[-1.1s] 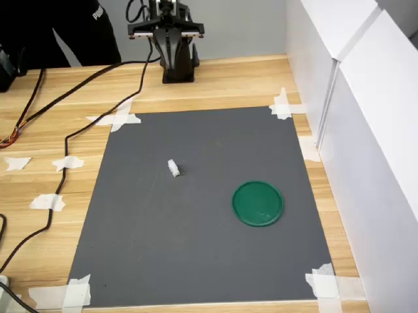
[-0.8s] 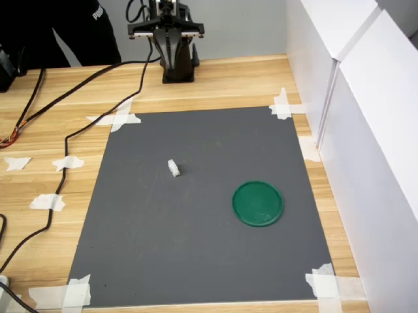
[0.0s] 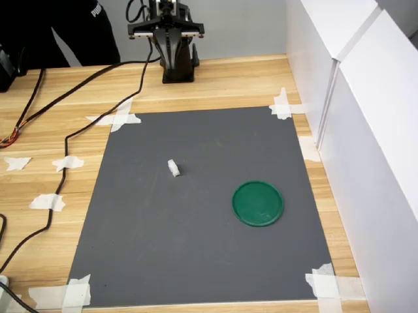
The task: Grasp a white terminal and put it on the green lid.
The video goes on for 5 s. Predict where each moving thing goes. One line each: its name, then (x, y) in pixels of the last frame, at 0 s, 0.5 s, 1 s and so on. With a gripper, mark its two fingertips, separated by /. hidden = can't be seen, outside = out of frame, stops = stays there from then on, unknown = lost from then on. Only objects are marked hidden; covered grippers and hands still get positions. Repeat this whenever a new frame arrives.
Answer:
gripper: (172, 73)/(172, 73) (167, 88)/(167, 88) (155, 73)/(155, 73) (172, 68)/(166, 70) (182, 80)/(143, 91) (181, 92)/(141, 110) (176, 114)/(140, 133) (178, 136)/(146, 154) (189, 144)/(158, 162) (187, 156)/(157, 175) (185, 160)/(159, 178)

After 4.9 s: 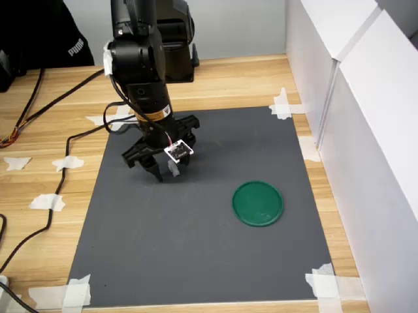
white terminal: (174, 168) (189, 150) (204, 132) (224, 126) (257, 164) (261, 189) (258, 195) stops
gripper: (187, 159)/(159, 178) (173, 167)/(169, 170) (172, 129)/(167, 132) (223, 121)/(219, 125) (260, 167)/(256, 172) (259, 187)/(255, 191) (256, 189)/(250, 197) (266, 171)/(248, 193) (259, 106)/(243, 115) (193, 42)/(193, 42) (145, 25)/(145, 25)

